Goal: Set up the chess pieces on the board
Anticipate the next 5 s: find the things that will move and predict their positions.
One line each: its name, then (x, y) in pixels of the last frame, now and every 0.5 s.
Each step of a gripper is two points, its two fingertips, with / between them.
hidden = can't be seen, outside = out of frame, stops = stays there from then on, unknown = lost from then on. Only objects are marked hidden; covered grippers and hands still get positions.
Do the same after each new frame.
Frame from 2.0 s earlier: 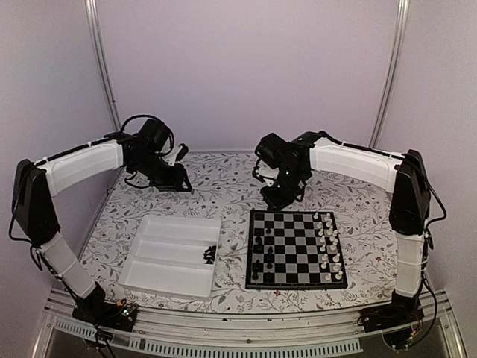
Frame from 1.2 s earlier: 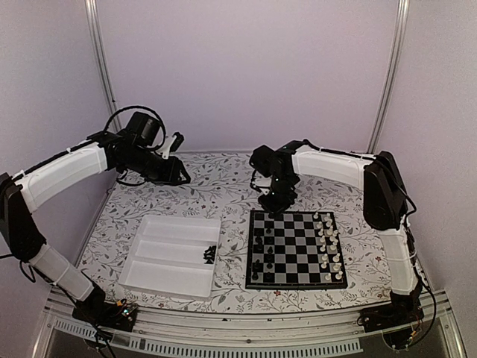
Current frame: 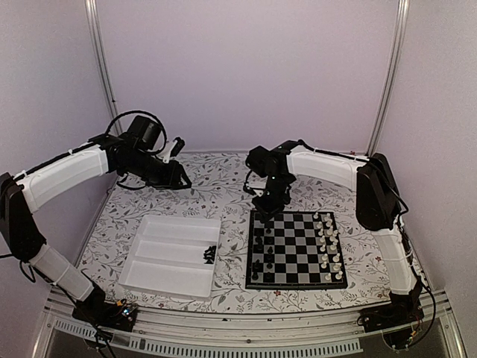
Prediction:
black chess bishop: (209, 257) (209, 257) (209, 257) (209, 257) (209, 257) (209, 257) (209, 257) (209, 257) hidden (184, 254) (175, 255)
black chess rook: (208, 253) (208, 253) (208, 253) (208, 253) (208, 253) (208, 253) (208, 253) (208, 253) hidden (203, 245) (202, 245)
black chess piece: (209, 262) (209, 262) (209, 262) (209, 262) (209, 262) (209, 262) (209, 262) (209, 261) (206, 255) (204, 252) (204, 252)
robot's left gripper: (183, 186)/(191, 186) (184, 190)/(192, 189) (184, 191)/(192, 191) (182, 192)/(190, 192) (165, 141)/(191, 143) (157, 150)/(174, 154) (193, 235)/(198, 240) (206, 254)/(211, 261) (204, 250)/(209, 257) (201, 248)/(202, 250) (188, 243)/(194, 247)
robot's right gripper: (265, 221)/(267, 219) (262, 224)/(267, 221) (260, 224)/(265, 222) (257, 222)/(263, 219) (260, 171)/(273, 167) (299, 157)/(319, 155) (295, 176)/(308, 174) (294, 183)/(306, 182) (293, 185)/(305, 185) (288, 188)/(298, 187) (281, 188)/(290, 188)

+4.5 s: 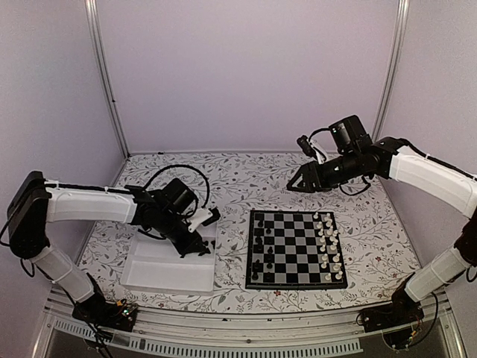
white plastic tray: (171, 254) (171, 254) (171, 254) (170, 257) (170, 261) (169, 265) stops
black chess bishop: (184, 254) (175, 255) (167, 255) (161, 259) (159, 262) (171, 255) (201, 229) (240, 204) (242, 204) (247, 202) (255, 208)
black chess rook: (203, 245) (202, 245) (201, 245) (200, 249) (197, 256) (190, 263) (183, 263) (179, 262) (176, 260) (174, 258) (173, 256)
black chess pawn: (206, 243) (206, 243) (206, 243) (205, 248) (202, 254) (195, 260) (190, 260) stops
black chess piece: (204, 252) (204, 252) (204, 251) (202, 255) (202, 262) (202, 270) (203, 268) (202, 263) (197, 259) stops
black chess pawn: (213, 244) (213, 244) (213, 244) (212, 248) (212, 253) stops
robot's left gripper: (201, 248)/(202, 250) (188, 243)/(194, 247) (169, 252)/(178, 254) (158, 253)/(170, 255) (155, 267)/(164, 268) (165, 261)/(170, 262) (201, 231)/(205, 232) (238, 208)/(242, 210) (240, 207)/(244, 209) (236, 207)/(244, 212) (212, 215)/(221, 220)
robot's right gripper: (288, 188)/(298, 187) (281, 188)/(290, 188) (279, 187)/(288, 188) (278, 189)/(287, 190) (277, 193)/(285, 193) (278, 198)/(286, 198) (262, 201)/(270, 202) (240, 199)/(248, 201) (241, 200)/(244, 201) (244, 197)/(245, 197) (258, 206)/(259, 206)

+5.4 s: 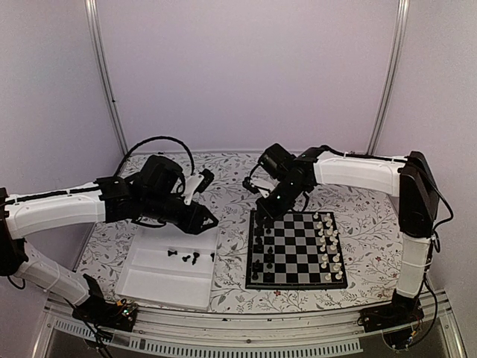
black chess bishop: (259, 221) (259, 222) (258, 219) (259, 225) (259, 230) stops
robot's left gripper: (208, 218)/(218, 223) (207, 219)/(216, 223) (206, 221)/(215, 225) (205, 221)/(215, 226) (205, 222)/(214, 227) (205, 224)/(215, 229) (182, 238)/(194, 240) (161, 250)/(170, 249) (165, 251)/(172, 250) (168, 252)/(172, 251) (170, 254)/(172, 253)
robot's right gripper: (258, 223)/(260, 222) (257, 222)/(258, 221) (255, 219)/(257, 218) (257, 225)/(259, 223) (258, 229)/(259, 228) (255, 228)/(258, 226) (247, 211)/(255, 207) (251, 208)/(259, 203) (255, 209)/(263, 205) (254, 210)/(263, 206) (225, 213)/(233, 212)

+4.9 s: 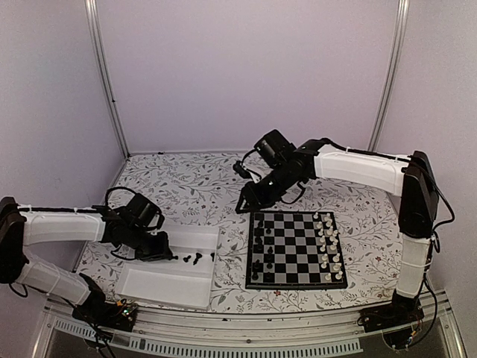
black chess rook: (174, 257) (179, 247) (182, 241) (183, 238) (185, 237) (195, 229) (229, 205) (250, 202) (259, 205) (259, 212) (259, 215)
robot's left gripper: (169, 256)/(171, 256) (174, 247)/(176, 246) (178, 240)/(180, 239) (181, 237)/(183, 235) (183, 236)/(185, 235) (183, 232)/(190, 227) (185, 221)/(193, 217) (187, 214)/(195, 211) (186, 214)/(194, 211) (184, 216)/(192, 213) (183, 219)/(191, 215)
robot's right gripper: (237, 212)/(245, 210) (197, 237)/(205, 236) (187, 237)/(195, 237) (187, 235)/(193, 236) (189, 236)/(193, 236) (196, 231)/(198, 231) (232, 204)/(234, 204) (256, 196)/(258, 195) (259, 208)/(261, 207) (259, 213)/(261, 212) (259, 216)/(261, 215)

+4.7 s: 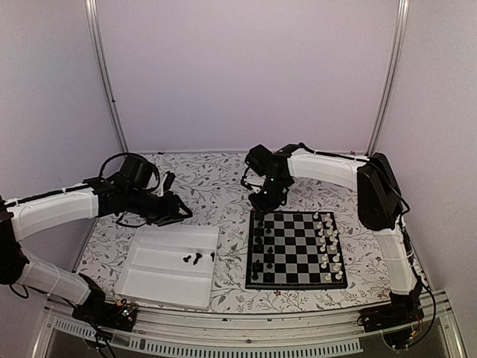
black chess pawn: (187, 259) (187, 259) (187, 259) (187, 259) (187, 259) (187, 259) (187, 259) (188, 259) (189, 259) (189, 255) (200, 232)
robot's left gripper: (183, 218)/(191, 214) (182, 220)/(190, 217) (182, 221)/(190, 218) (183, 221)/(191, 218) (184, 223)/(191, 219) (181, 241)/(189, 240) (184, 254)/(192, 255) (183, 260)/(191, 262) (186, 259)/(191, 261) (186, 260)/(189, 261) (198, 233)/(201, 234)
robot's right gripper: (259, 215)/(261, 214) (259, 215)/(261, 214) (260, 214)/(262, 213) (260, 214)/(264, 212) (258, 214)/(265, 211) (262, 194)/(270, 191) (268, 204)/(276, 201) (269, 204)/(277, 201) (269, 204)/(277, 201) (267, 203)/(275, 201) (256, 198)/(263, 197)

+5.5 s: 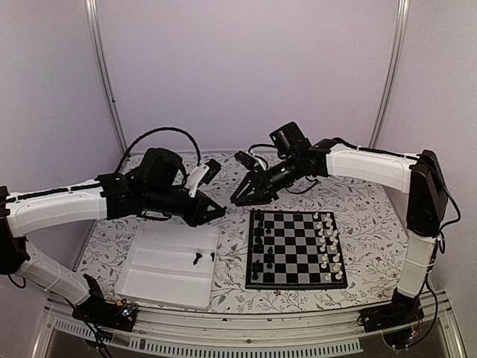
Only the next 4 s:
black chess pawn: (224, 210) (227, 210) (229, 212) (240, 208) (263, 206) (269, 209) (270, 213) stops
robot's left gripper: (222, 211)/(224, 213) (226, 211)/(228, 213) (226, 213)/(229, 215) (213, 201)/(224, 207) (207, 204)/(218, 209) (204, 208)/(216, 213) (203, 210)/(214, 215) (202, 211)/(214, 216) (193, 235)/(205, 239)
robot's right gripper: (233, 200)/(237, 204) (229, 205)/(232, 209) (229, 211)/(230, 212) (242, 201)/(243, 202) (266, 202)/(267, 202) (271, 205)/(272, 204) (270, 210)/(272, 209) (268, 214)/(272, 212) (267, 202)/(275, 200)

